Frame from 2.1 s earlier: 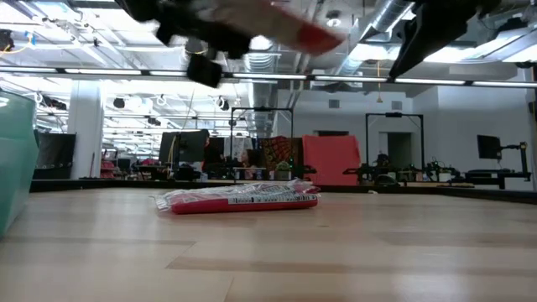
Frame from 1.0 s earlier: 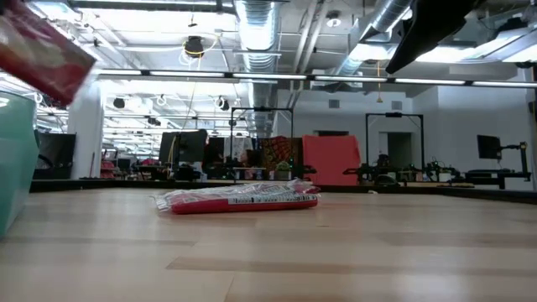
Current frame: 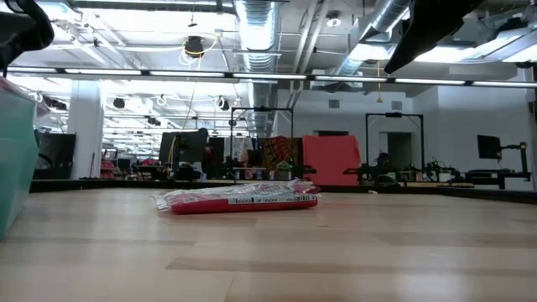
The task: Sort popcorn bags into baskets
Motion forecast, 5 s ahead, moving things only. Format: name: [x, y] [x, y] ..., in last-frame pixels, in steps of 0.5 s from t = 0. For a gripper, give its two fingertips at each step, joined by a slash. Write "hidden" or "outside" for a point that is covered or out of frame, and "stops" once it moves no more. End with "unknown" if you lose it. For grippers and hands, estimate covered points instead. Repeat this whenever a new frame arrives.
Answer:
red popcorn bag in clear wrapper: [238, 200] [238, 200] [238, 200] [238, 200] [238, 200] [238, 200] [238, 200] [238, 200] [238, 200] [242, 199] [242, 182]
robot's left gripper: outside outside outside outside outside outside outside [52, 80]/[83, 47] [65, 85]/[92, 52] [64, 90]/[90, 58] [66, 91]/[92, 59]
robot's right gripper: [392, 68]/[388, 73] [392, 68]/[388, 73] [391, 68]/[388, 73] [391, 68]/[389, 74] [391, 68]/[389, 74] [390, 67]/[388, 73] [364, 75]/[365, 81] [300, 139]/[287, 137] [279, 173]/[258, 165] [271, 221]/[258, 201] [277, 210]/[276, 209]

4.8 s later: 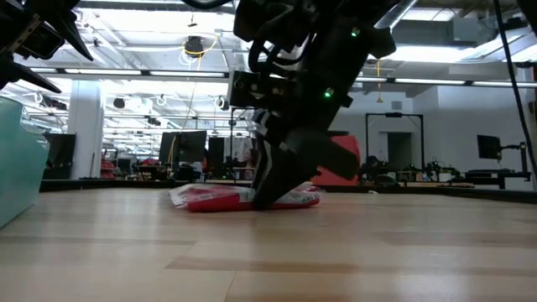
red popcorn bag in clear wrapper: [245, 197] [238, 159] [238, 30] [217, 1] [210, 0] [210, 0] [211, 0] [159, 2] [70, 15] [0, 75] [0, 77]
robot's left gripper: [64, 91]/[90, 59] [78, 86]/[97, 53] [114, 34]/outside outside outside outside outside outside outside outside outside
robot's right gripper: [279, 225]/[273, 214] [252, 146]/[252, 146] outside outside outside outside outside outside outside outside outside

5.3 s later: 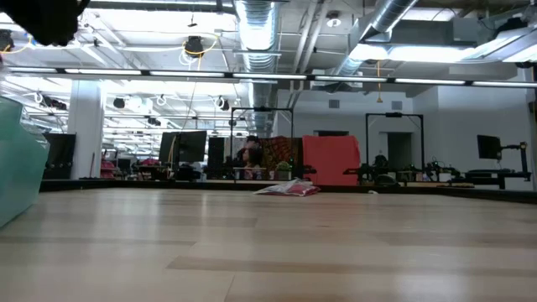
red popcorn bag in clear wrapper: [289, 189] [289, 189] [289, 189] [289, 189] [285, 188] [271, 184] [275, 163] [262, 115] [247, 70] [230, 50] [219, 27]
robot's left gripper: outside outside [14, 25]/outside [139, 37]/[155, 3] [150, 54]/[165, 25] [154, 58]/[169, 30] [165, 69]/[185, 45] [201, 108]/[218, 78] [218, 81]/[227, 49] [221, 71]/[226, 50] [227, 49]/[227, 48]
robot's right gripper: outside outside [305, 61]/[309, 69] [297, 163]/[311, 166] [292, 190]/[310, 194] [292, 199]/[294, 199] [293, 164]/[293, 164] [285, 113]/[285, 113] [270, 76]/[271, 76] [262, 67]/[263, 68] [278, 20]/[279, 24]

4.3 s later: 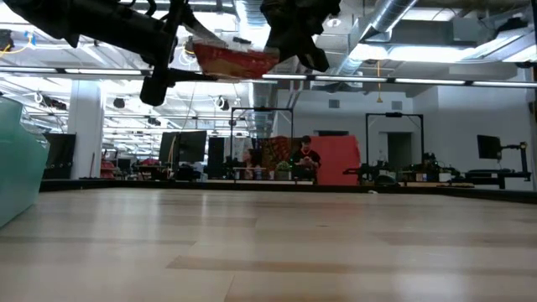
red popcorn bag in clear wrapper: [234, 59] [223, 36] [212, 13] hidden hidden hidden hidden hidden hidden hidden hidden
robot's left gripper: [219, 78]/[227, 46] [223, 60]/[224, 58] [221, 14]/[221, 13] outside outside outside outside outside outside outside outside
robot's right gripper: [263, 68]/[263, 68] [262, 59]/[264, 62] outside outside outside outside outside outside outside outside outside

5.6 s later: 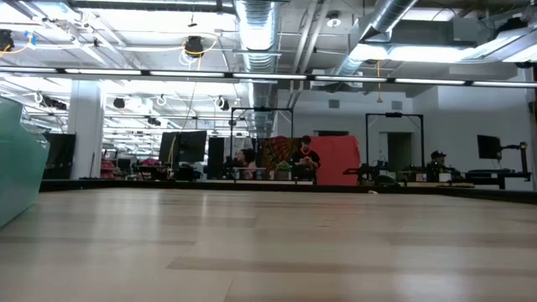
red popcorn bag in clear wrapper: hidden hidden hidden [15, 98] [15, 121] hidden hidden hidden hidden hidden hidden

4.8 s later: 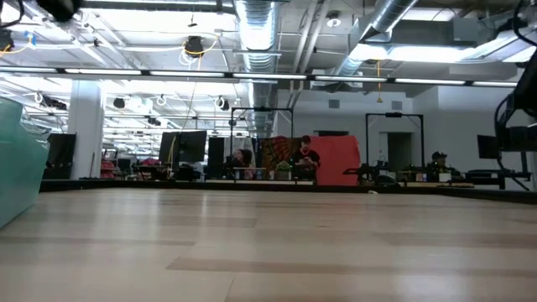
robot's left gripper: outside outside outside outside outside outside [82, 55]/[34, 24] stops
robot's right gripper: outside outside outside outside/[487, 4] [469, 31]/[452, 47] [460, 39]/[445, 54] stops

